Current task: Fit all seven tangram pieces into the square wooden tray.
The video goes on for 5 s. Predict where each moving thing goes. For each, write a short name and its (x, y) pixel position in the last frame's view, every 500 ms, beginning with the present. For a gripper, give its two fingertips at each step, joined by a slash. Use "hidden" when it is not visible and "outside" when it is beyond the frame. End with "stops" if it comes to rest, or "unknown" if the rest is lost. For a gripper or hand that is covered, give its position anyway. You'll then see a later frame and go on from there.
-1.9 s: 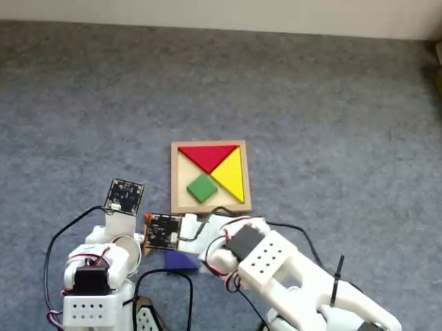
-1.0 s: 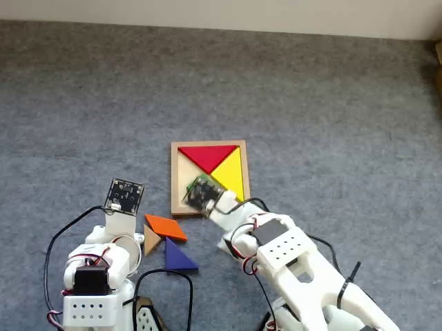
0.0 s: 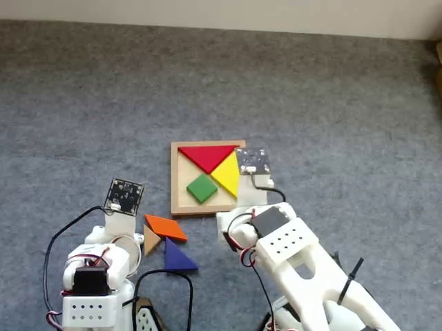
blue triangle: hidden hidden (241, 246) (243, 245) hidden (216, 201) (218, 202) (220, 204) (223, 205) (217, 204) (210, 202)
right gripper: (233, 247)/(246, 246) (232, 243)/(246, 243) (232, 240)/(245, 240) (231, 233)/(244, 234) (221, 206)/(234, 209) (213, 196)/(225, 201) (213, 198)/(225, 201) (215, 201)/(227, 202) (216, 204)/(230, 203) (213, 203)/(226, 202) (208, 200)/(222, 199)

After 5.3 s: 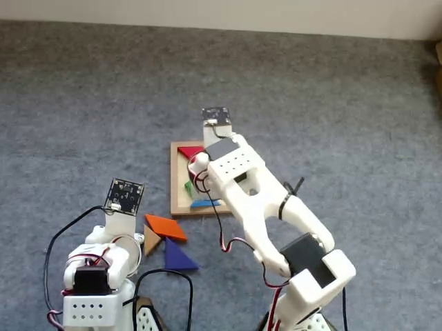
blue triangle: (205, 201) (212, 199) (219, 197) stops
left gripper: (116, 263)/(122, 265) (116, 263)/(122, 265) (116, 263)/(122, 265) (116, 263)/(122, 265) (116, 263)/(122, 265) (116, 257)/(122, 259) (117, 242)/(123, 244) (118, 226)/(123, 229) (130, 208)/(135, 212) (158, 191)/(163, 194) (177, 183)/(182, 186)
right gripper: (205, 199)/(219, 198) (209, 196)/(224, 195) (212, 193)/(230, 193) (251, 227)/(265, 226) (283, 250)/(292, 250) (290, 257)/(297, 258) stops

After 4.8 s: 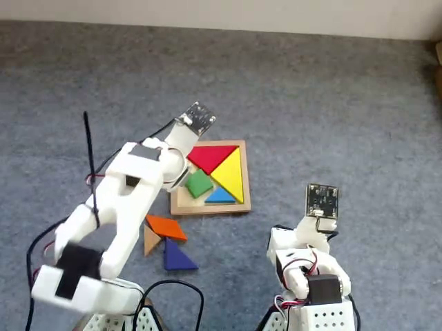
green square: (198, 183) (205, 187) (211, 190) stops
tan triangle: (151, 239) (151, 239) (151, 239) (151, 239) (151, 239) (151, 240) hidden hidden hidden (164, 202) (164, 202)
left gripper: (173, 183)/(178, 186) (184, 183)/(189, 185) (190, 179)/(194, 182) (166, 186)/(171, 189) (143, 215)/(153, 219) (143, 231)/(158, 235) (142, 226)/(157, 230) (142, 216)/(154, 219) (141, 206)/(152, 208) (169, 196)/(176, 198) (149, 190)/(156, 193)

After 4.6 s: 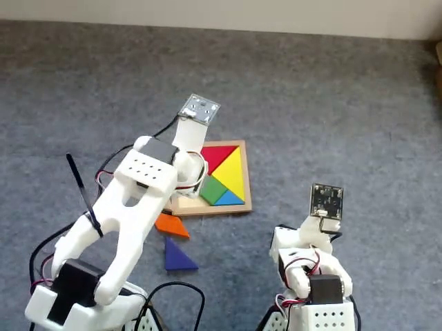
orange parallelogram: (169, 224) (169, 224) (169, 224) (169, 224) (169, 224) (169, 224) (168, 224) (163, 226) (157, 230) stops
left gripper: (175, 194)/(182, 197) (143, 190)/(150, 192) (143, 197)/(169, 202) (157, 206)/(175, 211) (157, 203)/(169, 208) (154, 205)/(171, 211) (152, 208)/(175, 215) (155, 205)/(172, 212) (164, 201)/(175, 206) (179, 196)/(190, 201) (191, 190)/(202, 193)

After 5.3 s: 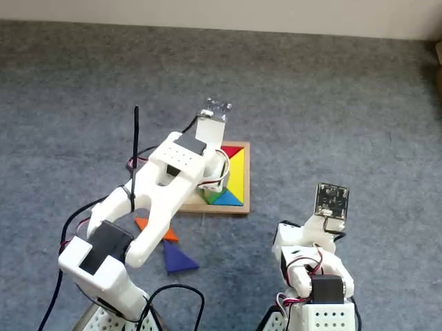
tan triangle: hidden (193, 177) (193, 175) (194, 175) (195, 175) hidden hidden hidden (202, 172) stops
left gripper: (199, 187)/(210, 189) (185, 176)/(203, 179) (182, 169)/(200, 172) (176, 173)/(184, 175) (187, 180)/(195, 183) (199, 186)/(206, 189) (199, 184)/(207, 187) (197, 180)/(205, 183) (187, 187)/(195, 192) (166, 209)/(173, 221) (149, 225)/(156, 243)

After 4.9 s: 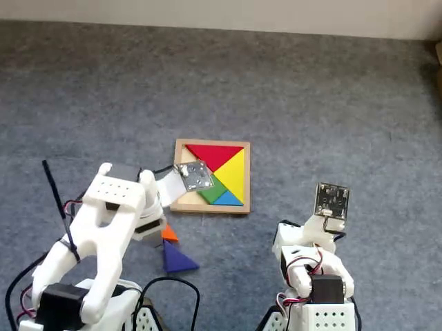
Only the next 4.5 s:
orange parallelogram: (157, 230) (157, 223) (157, 216) (165, 204) (175, 196) (179, 206) (177, 209) (175, 209) (170, 208) (159, 203)
left gripper: (148, 226)/(156, 245) (149, 219)/(156, 235) (150, 211)/(156, 225) (161, 199)/(170, 210) (174, 190)/(186, 198) (180, 195)/(195, 204) (174, 203)/(190, 213) (171, 203)/(185, 212) (164, 202)/(178, 209) (155, 197)/(167, 202)

